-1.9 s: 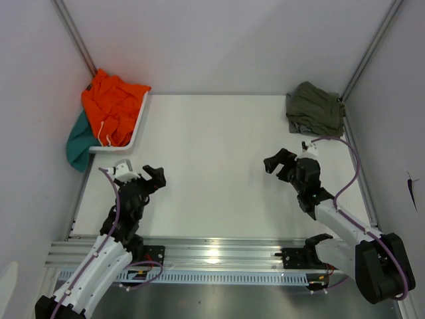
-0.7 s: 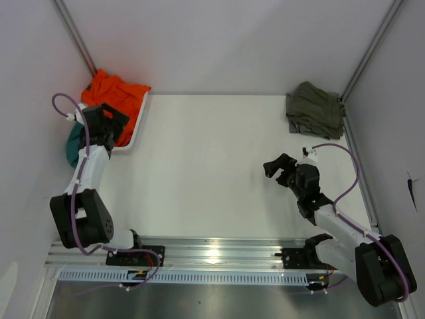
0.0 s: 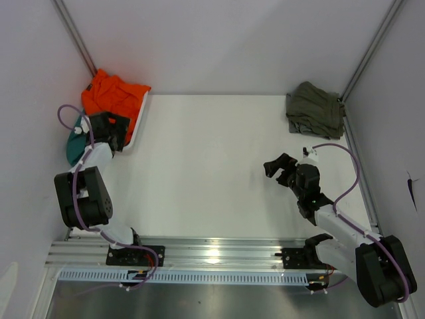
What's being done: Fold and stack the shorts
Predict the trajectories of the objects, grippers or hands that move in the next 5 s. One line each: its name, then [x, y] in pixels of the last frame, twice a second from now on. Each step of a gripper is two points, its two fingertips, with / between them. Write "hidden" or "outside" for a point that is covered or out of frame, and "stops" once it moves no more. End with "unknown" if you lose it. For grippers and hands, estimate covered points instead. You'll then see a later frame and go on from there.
orange shorts: [114, 107] [114, 107] [114, 107] [115, 97] [141, 125] [164, 150] [169, 153] [171, 156] [173, 159] stops
robot's left gripper: [124, 140]/[129, 121] [125, 136]/[128, 122] [124, 130]/[124, 130] [108, 93]/[108, 93] [119, 62]/[119, 62] [200, 155]/[200, 155] [211, 163]/[211, 163] [210, 165]/[210, 165] [213, 166]/[213, 166] [213, 171]/[213, 171] [213, 170]/[213, 170]
robot's right gripper: [265, 164]/[281, 171] [265, 164]/[281, 171] [265, 164]/[281, 171] [265, 164]/[281, 171] [266, 162]/[282, 169] [265, 162]/[282, 167] [245, 170]/[257, 172] [225, 173]/[232, 171] [220, 171]/[226, 171] [217, 174]/[222, 175] [219, 172]/[220, 172]

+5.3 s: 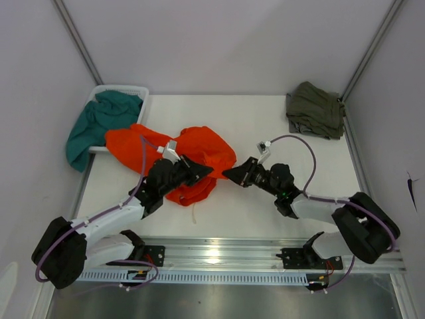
orange shorts: [175, 161] [176, 161] [179, 163] [181, 163] [182, 162] [183, 160] [182, 159] [180, 158] [180, 156] stops
robot's left gripper: [211, 169]/[211, 168] [192, 170]/[207, 164] [179, 190]/[198, 189] [169, 194]/[187, 195] [174, 196]/[187, 198] [178, 198]/[178, 198] [166, 178]/[166, 178] [168, 164]/[168, 164] [173, 152]/[173, 152] [179, 144]/[179, 144] [183, 143]/[183, 143]
robot's right gripper: [223, 171]/[223, 171] [238, 169]/[239, 169] [249, 180]/[251, 180] [256, 181]/[257, 181] [257, 180]/[259, 180] [258, 174]/[264, 174] [244, 177]/[260, 177] [231, 182]/[245, 181] [227, 195]/[243, 186] [215, 198]/[230, 186] [204, 201]/[219, 187]

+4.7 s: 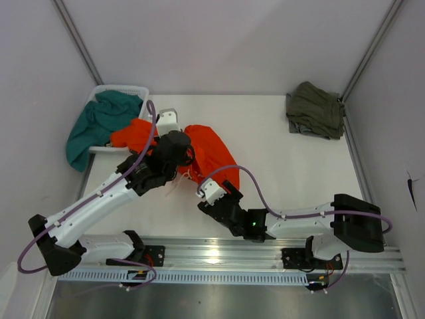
robot's left gripper: [182, 144]/[182, 144] [184, 143]/[184, 143] [185, 144]/[185, 144] [183, 133]/[183, 133] [182, 123]/[182, 123] [184, 125]/[184, 125] [189, 130]/[189, 130] stops
robot's right gripper: [210, 198]/[225, 185] [200, 202]/[217, 187] [199, 192]/[215, 180] [212, 183]/[220, 178] [220, 178]/[220, 178] [221, 187]/[221, 187] [216, 200]/[219, 197] [217, 210]/[228, 201] [218, 201]/[230, 192] [215, 201]/[227, 193] [220, 198]/[231, 191]

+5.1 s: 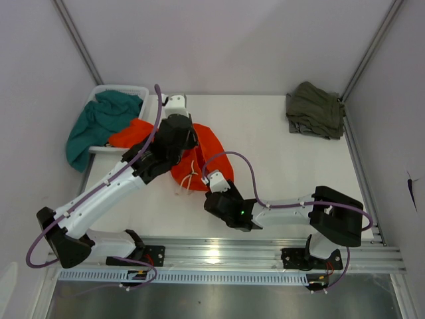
orange shorts: [181, 152] [182, 150] [183, 148] [177, 130] [186, 126] [195, 113] [201, 92] [206, 71] [209, 88] [212, 106] [216, 91]
robot's left gripper: [190, 128]/[190, 128] [185, 124]/[185, 124] [174, 114]/[174, 114] [166, 80]/[166, 80] [126, 66]/[126, 66] [99, 78]/[99, 78] [150, 66]/[150, 66] [140, 23]/[140, 23] [148, 56]/[148, 56] [140, 51]/[140, 51] [155, 33]/[155, 33]
robot's right gripper: [220, 198]/[231, 191] [223, 198]/[232, 193] [230, 191]/[230, 191] [234, 165]/[234, 165] [258, 123]/[258, 123] [264, 117]/[264, 117] [277, 85]/[277, 85] [284, 32]/[284, 32] [280, 58]/[280, 58] [285, 54]/[285, 54] [276, 36]/[276, 36]

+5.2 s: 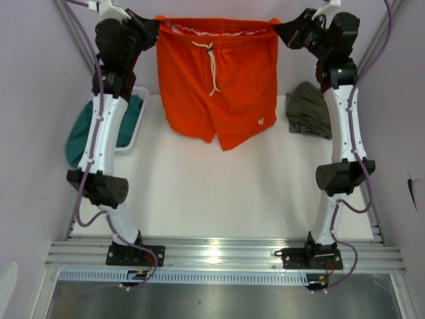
orange shorts: [218, 78] [218, 109] [224, 167] [234, 189] [237, 189] [241, 189] [244, 189] stops
robot's left gripper: [156, 21]/[156, 21] [164, 117]/[164, 117] [148, 156]/[148, 156] [155, 153]/[160, 151] [212, 165]/[224, 171] [233, 172]/[245, 180] [193, 156]/[210, 157] [173, 170]/[192, 167] [169, 179]/[189, 176] [170, 190]/[188, 186] [161, 196]/[179, 189]
robot's right gripper: [277, 27]/[277, 27] [272, 116]/[272, 116] [283, 161]/[283, 161] [278, 165]/[278, 165] [282, 157]/[282, 157] [305, 151]/[323, 162] [258, 173]/[276, 172] [249, 186]/[264, 183] [254, 192]/[257, 191] [258, 187]/[258, 187] [259, 192]/[259, 192]

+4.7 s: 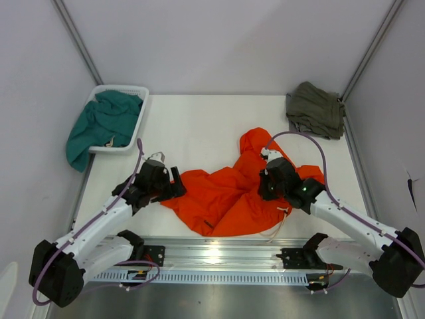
orange shorts: [244, 191] [244, 191] [244, 191] [244, 191] [245, 191] [245, 191] [234, 172] [223, 151] [217, 154] [208, 152] [218, 91]
robot's left gripper: [166, 195]/[185, 190] [159, 202]/[174, 193] [161, 200]/[172, 191] [166, 195]/[171, 190] [168, 198]/[177, 189] [171, 197]/[172, 196] [157, 164]/[157, 164] [132, 104]/[132, 104] [112, 103]/[112, 103] [108, 92]/[108, 92] [132, 60]/[132, 60]
robot's right gripper: [259, 192]/[259, 192] [260, 192]/[260, 192] [260, 192]/[260, 192] [260, 193]/[260, 193] [259, 192]/[259, 192] [260, 193]/[260, 193] [268, 167]/[268, 167] [278, 135]/[278, 135] [294, 138]/[294, 138] [275, 112]/[275, 112] [278, 33]/[278, 33]

